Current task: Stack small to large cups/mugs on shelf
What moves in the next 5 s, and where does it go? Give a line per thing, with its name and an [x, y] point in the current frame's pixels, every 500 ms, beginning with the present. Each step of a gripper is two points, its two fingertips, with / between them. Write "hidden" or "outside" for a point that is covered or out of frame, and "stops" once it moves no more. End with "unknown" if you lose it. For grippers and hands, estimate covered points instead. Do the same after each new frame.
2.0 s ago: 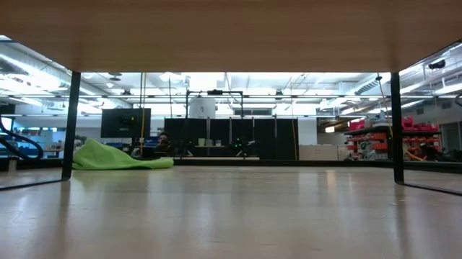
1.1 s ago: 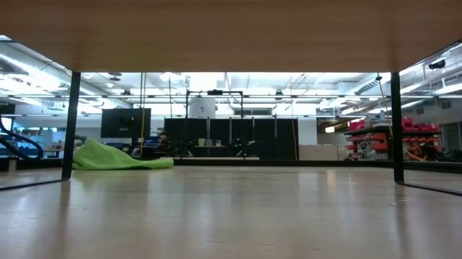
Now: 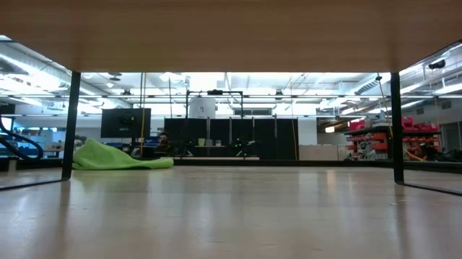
right gripper: outside outside outside outside outside outside outside outside [346, 46]/[370, 46] [345, 54]/[368, 54] [344, 64]/[367, 64]

